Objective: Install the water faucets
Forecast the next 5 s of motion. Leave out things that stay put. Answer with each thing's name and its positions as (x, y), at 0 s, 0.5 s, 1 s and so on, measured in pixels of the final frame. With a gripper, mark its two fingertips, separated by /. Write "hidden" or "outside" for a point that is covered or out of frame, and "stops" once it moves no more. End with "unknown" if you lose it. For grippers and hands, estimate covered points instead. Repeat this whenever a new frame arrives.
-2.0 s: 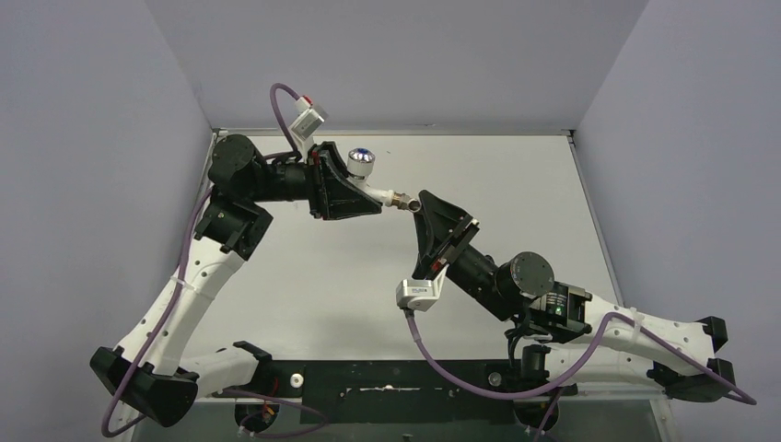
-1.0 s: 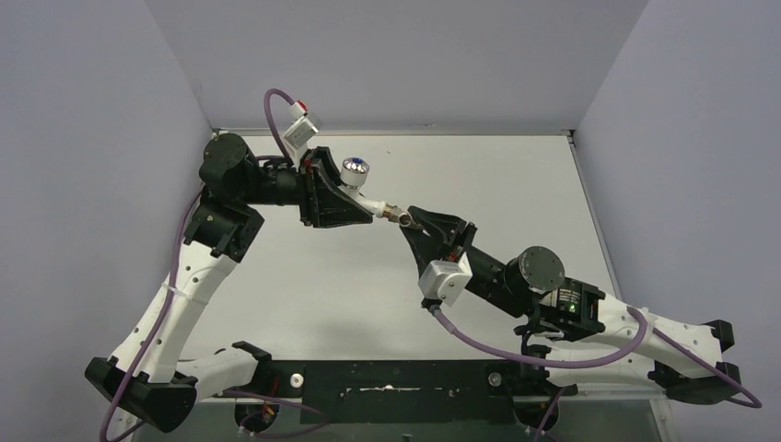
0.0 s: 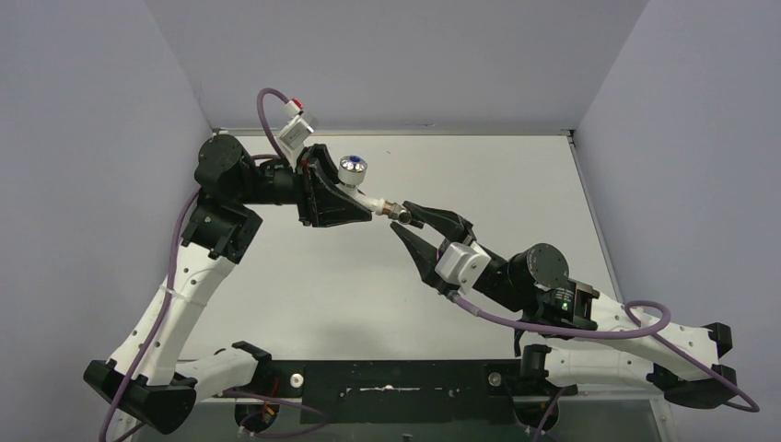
white faucet with chrome knob: (356, 190) (356, 191) (356, 192) (359, 195) (360, 195) (359, 227) (361, 291) (362, 322) stops
metal tee fitting: (404, 215) (403, 217) (403, 219) (404, 223) (406, 223) (412, 217) (415, 216) (435, 211) (452, 234) (452, 266) (450, 279)
robot's left gripper: (374, 207)/(373, 213) (374, 207)/(373, 212) (374, 203)/(372, 213) (374, 204)/(373, 211) (375, 204)/(374, 210) (375, 204)/(374, 218) (374, 210)/(374, 210) (360, 190)/(362, 193) (344, 214)/(349, 216) (341, 222)/(346, 225) (340, 222)/(345, 224)
robot's right gripper: (392, 219)/(400, 206) (393, 215)/(400, 204) (392, 218)/(397, 209) (393, 223)/(397, 214) (396, 222)/(400, 214) (400, 217)/(404, 208) (398, 220)/(402, 212) (433, 200)/(438, 195) (447, 241)/(452, 240) (448, 274)/(453, 273) (450, 286)/(455, 284)

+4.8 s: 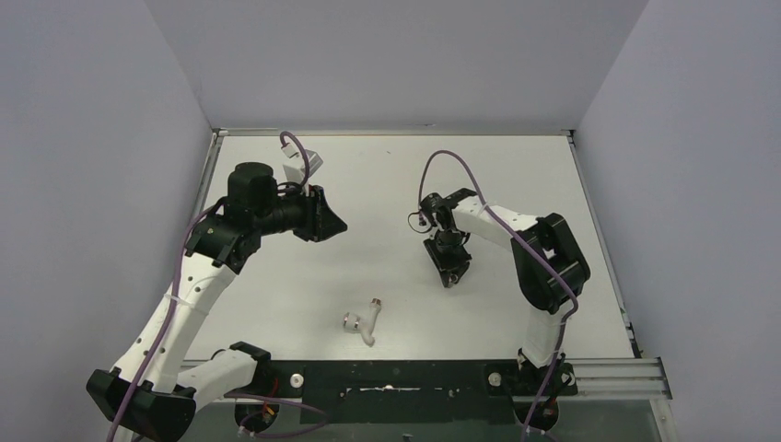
white faucet with chrome knob: (362, 322) (362, 322) (362, 322) (362, 322) (362, 322) (362, 322) (362, 322) (362, 319) (362, 301) (375, 246) (388, 212)
metal tee fitting: (450, 278) (446, 279) (430, 274) (430, 274) hidden (430, 274) (430, 274) (430, 274) hidden hidden (430, 274)
robot's left gripper: (340, 222)/(345, 224) (340, 222)/(345, 224) (340, 222)/(345, 224) (334, 228)/(340, 230) (324, 234)/(331, 235) (309, 228)/(317, 229) (306, 228)/(315, 229) (306, 229)/(315, 230) (304, 226)/(318, 229) (316, 203)/(335, 210) (347, 200)/(361, 212)
robot's right gripper: (449, 284)/(454, 282) (445, 287)/(459, 282) (439, 276)/(454, 271) (420, 259)/(434, 250) (384, 309)/(381, 289) (378, 311)/(367, 295) (381, 316)/(369, 301) (378, 311)/(371, 303) (383, 308)/(380, 300) (395, 250)/(398, 241) (404, 226)/(410, 217)

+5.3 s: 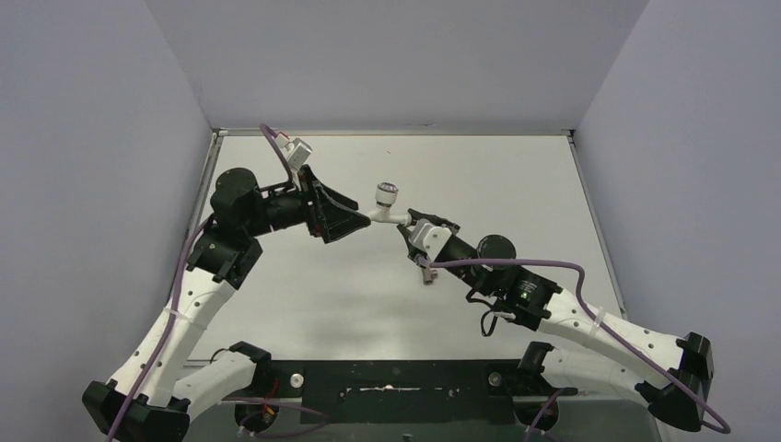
white faucet with chrome knob: (384, 209) (376, 209) (370, 208) (370, 206) (349, 198) (336, 195) (334, 197) (333, 199) (332, 201) stops
robot's left gripper: (359, 205)/(369, 218) (375, 215)/(381, 225) (375, 213)/(379, 219) (378, 213)/(380, 217) (356, 199)/(361, 202) (341, 199)/(346, 201) (338, 202)/(343, 205) (337, 205)/(342, 207) stops
robot's right gripper: (401, 221)/(407, 212) (390, 222)/(396, 212) (385, 221)/(391, 211) (386, 220)/(391, 211) (407, 229)/(425, 211) (436, 244)/(461, 239) (421, 259)/(438, 254) (424, 267)/(436, 263) (421, 265)/(432, 262) (425, 267)/(431, 265) (423, 249)/(428, 247)

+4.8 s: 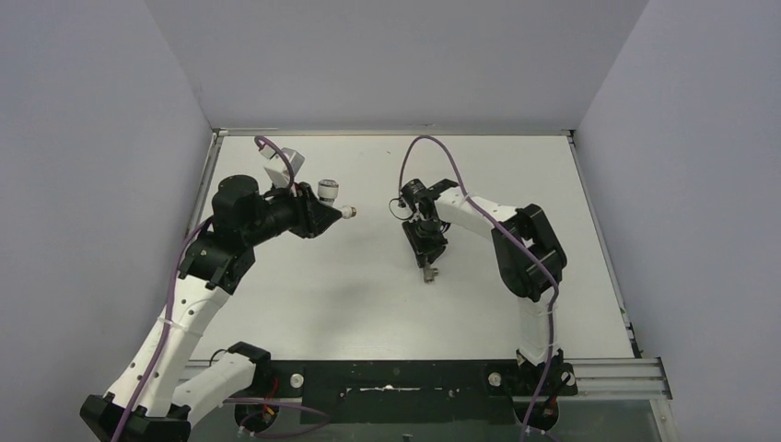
metal tee fitting: (430, 271) hidden hidden (414, 252) (410, 263) (408, 269) stops
robot's right gripper: (424, 263)/(429, 261) (420, 231)/(425, 229) (419, 238)/(423, 235) (410, 243)/(415, 239) (404, 253)/(409, 249) (403, 259)/(407, 255) (403, 260)/(414, 251) (398, 228)/(416, 226) (419, 238)/(454, 248) (429, 229)/(462, 246) (404, 247)/(430, 261)

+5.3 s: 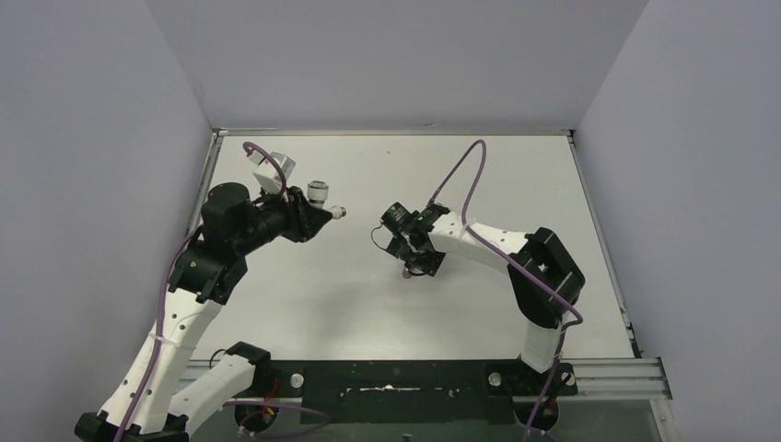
metal tee fitting: (409, 270) (409, 270) (409, 270) (409, 270) (409, 270) (417, 267) hidden hidden hidden hidden (426, 284)
robot's right gripper: (402, 256)/(424, 269) (400, 263)/(418, 272) (401, 265)/(415, 272) (404, 265)/(415, 271) (405, 266)/(414, 270) (413, 264)/(418, 267) (431, 275)/(437, 274) (424, 281)/(429, 279) stops

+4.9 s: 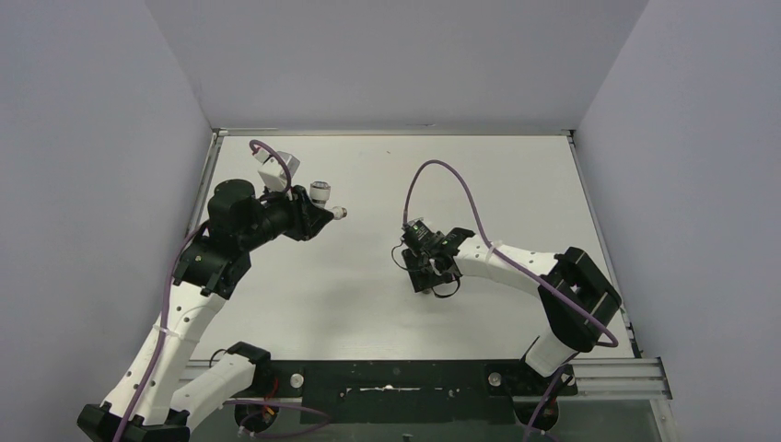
white faucet with chrome knob: (321, 205) (321, 205) (321, 205) (321, 205) (321, 205) (321, 205) (320, 205) (330, 196) (342, 184) (349, 191) (348, 194)
metal tee fitting: (426, 284) (426, 284) (426, 284) (426, 284) (425, 285) hidden hidden hidden (437, 203) (437, 206) (424, 213)
robot's left gripper: (325, 210)/(331, 212) (325, 210)/(330, 212) (325, 210)/(330, 212) (324, 210)/(330, 212) (324, 210)/(330, 212) (325, 210)/(331, 212) (327, 209)/(332, 210) (343, 208)/(347, 209) (351, 191)/(354, 193) (360, 196)/(360, 202) (359, 200)/(358, 206)
robot's right gripper: (422, 286)/(433, 283) (423, 286)/(432, 283) (423, 286)/(431, 284) (423, 287)/(432, 284) (423, 287)/(431, 284) (425, 285)/(431, 283) (426, 236)/(432, 235) (435, 225)/(441, 223) (434, 208)/(439, 204) (429, 209)/(433, 201) (414, 217)/(417, 208)

